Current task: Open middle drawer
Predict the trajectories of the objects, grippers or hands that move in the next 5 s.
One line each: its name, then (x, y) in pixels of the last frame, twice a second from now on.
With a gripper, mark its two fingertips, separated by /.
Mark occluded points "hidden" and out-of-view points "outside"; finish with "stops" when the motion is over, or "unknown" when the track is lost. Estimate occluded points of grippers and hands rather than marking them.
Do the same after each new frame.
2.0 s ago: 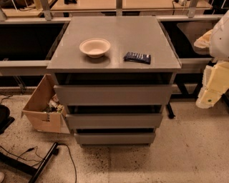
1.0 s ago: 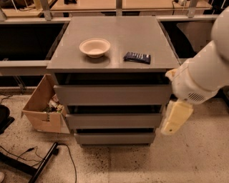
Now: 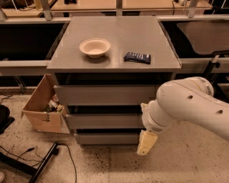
gray drawer: (114, 99) (114, 99) (114, 99) (114, 99) (114, 99) (114, 99) (114, 99) (114, 105) (114, 111) stops
robot gripper: (141, 153)/(143, 105) (141, 152)/(143, 109) (143, 149)/(142, 111) (145, 145)/(143, 111) (145, 140)/(144, 109) (140, 137)/(141, 109) (137, 133)/(140, 113) (139, 133)/(140, 121) (140, 134)/(141, 129) stops

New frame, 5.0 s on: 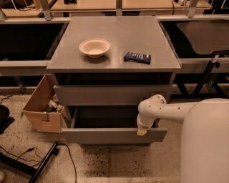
gray drawer: (114, 111) (114, 113) (114, 116) (115, 118) (115, 120) (115, 122) (115, 122) (115, 122) (114, 122) (114, 124) (114, 130)
robot gripper: (140, 135)/(140, 129) (142, 137)/(142, 132) (143, 140)/(144, 135) (145, 143)/(145, 136) (146, 145)/(146, 138) (146, 148)/(146, 139) (146, 148)/(146, 140) (147, 152)/(148, 135) (148, 157)/(148, 133) (148, 162)/(149, 139) (149, 164)/(150, 154)

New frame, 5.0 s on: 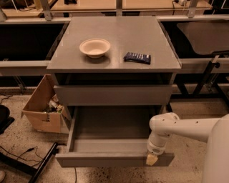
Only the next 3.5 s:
gray drawer: (114, 130) (114, 136) (115, 137) (115, 143) (115, 147) stops
robot gripper: (149, 164)/(150, 154) (152, 172)/(152, 160) (152, 173)/(153, 163) (154, 180)/(155, 170) (159, 182)/(159, 179) (159, 182)/(159, 179) (159, 182)/(159, 178) (169, 182)/(168, 166)

